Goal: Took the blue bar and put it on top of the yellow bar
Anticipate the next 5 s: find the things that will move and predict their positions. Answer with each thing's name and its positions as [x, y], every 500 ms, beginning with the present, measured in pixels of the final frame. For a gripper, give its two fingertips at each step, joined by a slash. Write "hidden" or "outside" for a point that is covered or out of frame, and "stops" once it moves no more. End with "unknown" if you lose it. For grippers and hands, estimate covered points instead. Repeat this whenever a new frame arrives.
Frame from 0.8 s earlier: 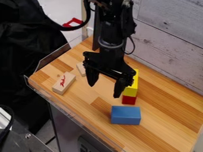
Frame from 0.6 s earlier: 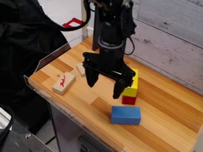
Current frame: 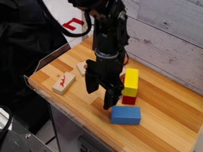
blue bar: [126, 115] [126, 115] [126, 115] [126, 115] [126, 115] [128, 116] [130, 109] [133, 101] [137, 87] [139, 70] [132, 70]
black robot gripper: [90, 93]/[106, 109] [91, 100]/[106, 118] [96, 104]/[109, 122] [102, 106]/[113, 126] [104, 109]/[115, 128] [108, 113]/[118, 130] [110, 111]/[120, 125] [112, 106]/[122, 120] [117, 97]/[129, 107] [123, 85]/[140, 90] [118, 85]/[136, 89]

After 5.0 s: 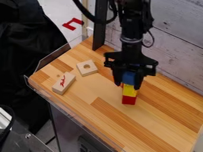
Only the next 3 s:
blue bar: [132, 70] [129, 68] [130, 72] [131, 75] stops
black robot gripper: [118, 85]/[136, 89] [117, 86]/[136, 87] [119, 90]/[138, 91] [120, 92]/[139, 94] [119, 88]/[142, 89] [118, 82]/[146, 83] [117, 79]/[148, 79]

